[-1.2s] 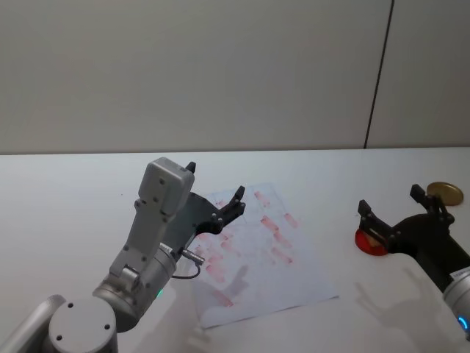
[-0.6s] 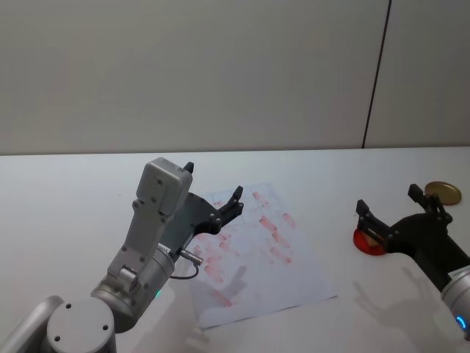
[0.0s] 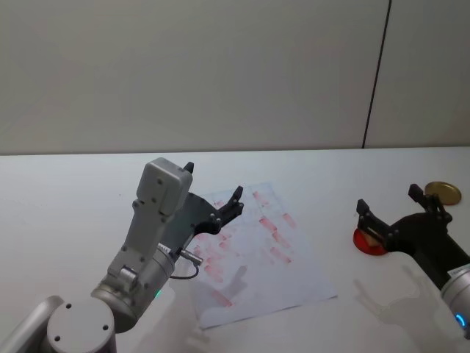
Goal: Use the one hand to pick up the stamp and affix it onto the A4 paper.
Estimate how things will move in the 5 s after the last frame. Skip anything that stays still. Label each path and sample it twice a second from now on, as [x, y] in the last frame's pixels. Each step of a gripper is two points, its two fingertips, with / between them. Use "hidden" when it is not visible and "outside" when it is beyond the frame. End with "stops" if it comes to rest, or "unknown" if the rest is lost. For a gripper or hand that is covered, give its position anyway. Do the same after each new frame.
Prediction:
wooden stamp block: [373, 231] [373, 231] [373, 231] [373, 231] [375, 231] [382, 231] [389, 234] [387, 234] [373, 227] [349, 208] [324, 200]
robot's right gripper: [360, 204]/[409, 189] [363, 204]/[410, 192] [356, 214]/[400, 205] [353, 226]/[387, 220] [360, 227]/[375, 224] [375, 227]/[384, 226] [384, 231]/[394, 230] [380, 234]/[390, 234] [371, 225]/[381, 224] [353, 185]/[363, 182] [315, 199]/[325, 195]

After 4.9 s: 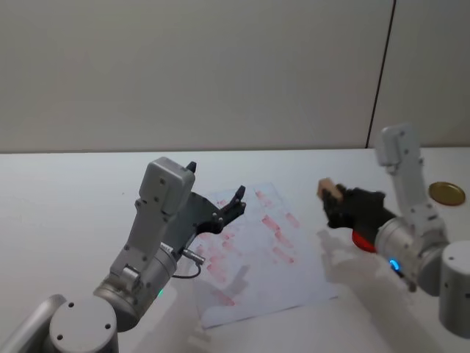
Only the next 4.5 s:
wooden stamp block: [330, 193] [303, 227] [297, 236] [295, 238] [301, 221] [319, 197] [357, 199] [379, 215] [377, 222] [376, 229]
robot's right gripper: [321, 193]/[331, 190] [296, 224]/[305, 220] [289, 238]/[298, 234] [288, 244]/[297, 240] [292, 233]/[301, 229] [316, 191]/[325, 187] [353, 199]/[363, 197] [374, 216]/[384, 214] [368, 222]/[378, 220] [353, 218]/[384, 211]

